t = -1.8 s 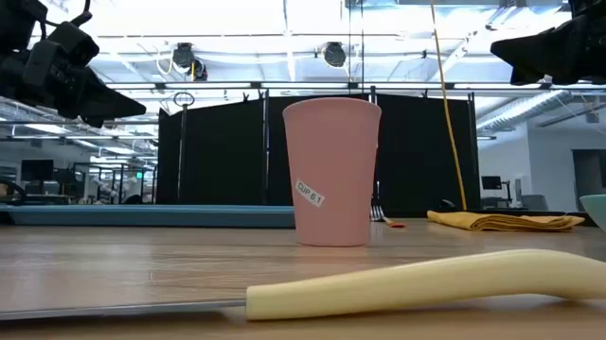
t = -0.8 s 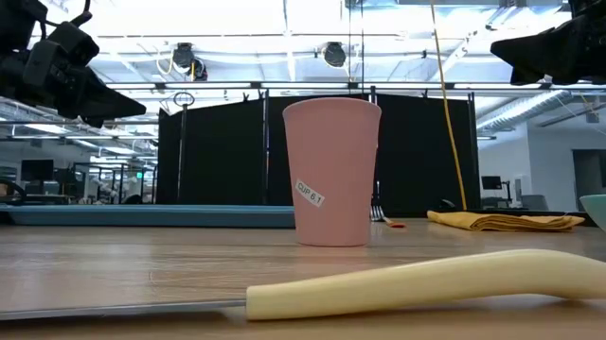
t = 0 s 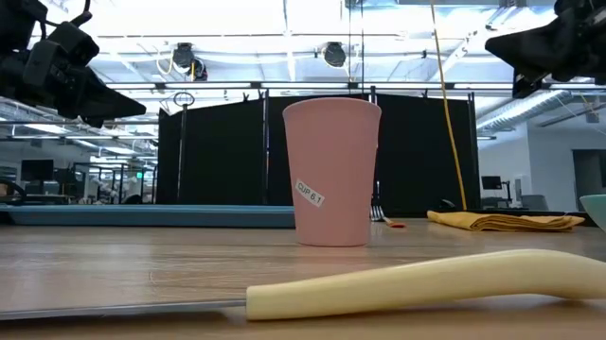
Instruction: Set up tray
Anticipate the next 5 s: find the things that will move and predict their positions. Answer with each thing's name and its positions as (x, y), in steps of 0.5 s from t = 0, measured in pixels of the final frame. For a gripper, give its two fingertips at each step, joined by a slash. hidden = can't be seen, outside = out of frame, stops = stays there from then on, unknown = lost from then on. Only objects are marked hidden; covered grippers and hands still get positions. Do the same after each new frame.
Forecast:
teal plate: (597, 210) (597, 210) (597, 210) (597, 210) (597, 210) (597, 210) (597, 210) (597, 210) (588, 215) (577, 198) (559, 108)
robot's left gripper: (146, 111)/(146, 111) (148, 109)/(148, 109) (148, 82)/(148, 80) (153, 69)/(152, 68) (152, 70)/(151, 68) (153, 70)/(152, 69) stops
robot's right gripper: (484, 47)/(484, 47) (479, 63)/(479, 63) (469, 132)/(469, 132) (471, 90)/(471, 90) outside outside outside outside outside outside outside

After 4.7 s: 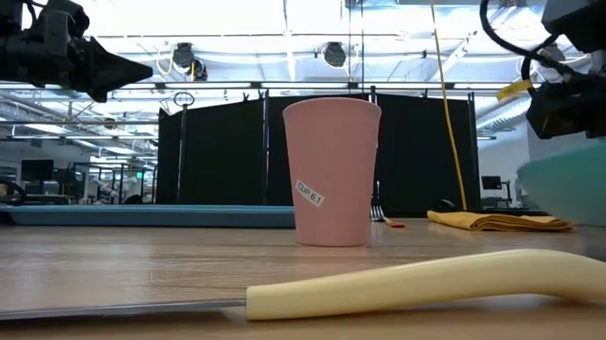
teal plate: (574, 184) (549, 57) (528, 47) (487, 40) (407, 33) (311, 33) (250, 47) (245, 76) (247, 97) (246, 90) (237, 75)
robot's left gripper: (154, 73)/(154, 73) (154, 74)/(154, 73) (154, 74)/(154, 73) (154, 73)/(154, 73) (154, 64)/(154, 63) (153, 50)/(152, 48) (145, 20)/(144, 18) (146, 22)/(145, 20) (154, 51)/(154, 47) (166, 67)/(165, 49) (173, 71)/(175, 54)
robot's right gripper: outside (563, 135)/(563, 135) (477, 94)/(477, 94) (420, 59)/(420, 59) (387, 52)/(387, 52) (333, 57)/(333, 57) (298, 79)/(298, 79) (297, 94)/(297, 94) (301, 87)/(301, 87) (300, 76)/(300, 76) (291, 64)/(291, 64)

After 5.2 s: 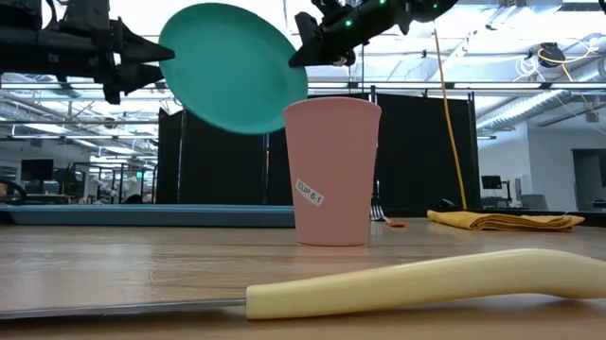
teal plate: (233, 69) (233, 73) (234, 80) (235, 93) (226, 105) (212, 117) (207, 141) (201, 162) (201, 183) (203, 195) (201, 200)
robot's left gripper: (174, 74)/(176, 57) (171, 78)/(173, 75) (172, 84)/(172, 82) (170, 105)/(171, 103) (162, 132)/(162, 131) (153, 151)/(153, 151) (145, 171)/(146, 170) (133, 187)/(133, 187) (130, 183)/(131, 183) (140, 199)/(141, 199) (133, 203)/(134, 203)
robot's right gripper: (291, 63)/(291, 63) (292, 64)/(292, 64) (283, 66)/(288, 67) (285, 75)/(292, 73) (294, 90)/(299, 86) (312, 106)/(316, 99) (312, 107)/(316, 100) (314, 109)/(318, 103) (317, 114)/(321, 108) (322, 133)/(326, 126) (323, 134)/(327, 127)

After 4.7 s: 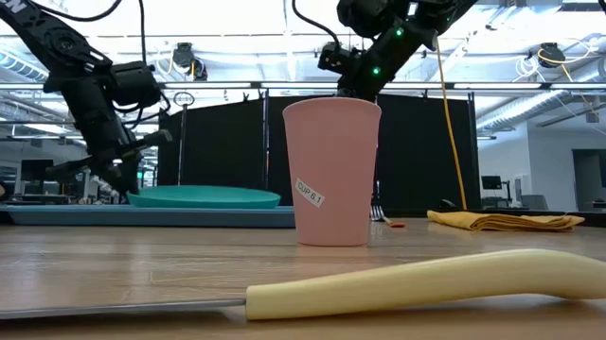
robot's left gripper: (136, 202)/(136, 202) (131, 204)/(134, 203) (133, 203)/(140, 200) (131, 204)/(142, 200) (138, 185)/(147, 180) (145, 147)/(152, 139) (160, 74)/(161, 63) (150, 1)/outside (144, 12)/outside (106, 34)/(93, 16) outside
robot's right gripper: (323, 134)/(327, 127) (323, 134)/(327, 127) (323, 134)/(327, 127) (323, 134)/(327, 128) (323, 134)/(327, 128) (324, 132)/(328, 126) (321, 98)/(325, 95) (315, 74)/(317, 74) (319, 79)/(320, 79) (326, 101)/(327, 100) (326, 101)/(328, 101)

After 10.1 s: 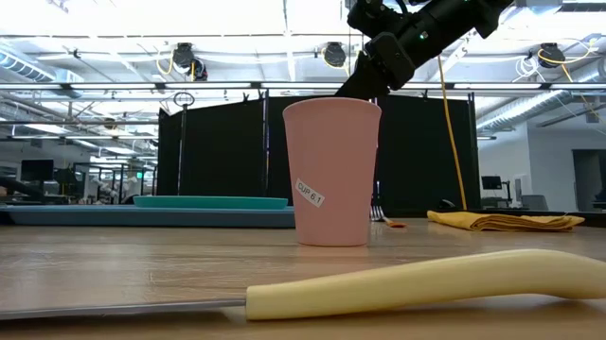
blue bowl: hidden hidden hidden hidden hidden hidden hidden (23, 81) (95, 108) (159, 134) (195, 133)
robot's left gripper: outside outside outside outside outside outside outside (19, 101)/(19, 100) (106, 116)/(106, 116) (160, 126)/(160, 126) (185, 131)/(185, 131)

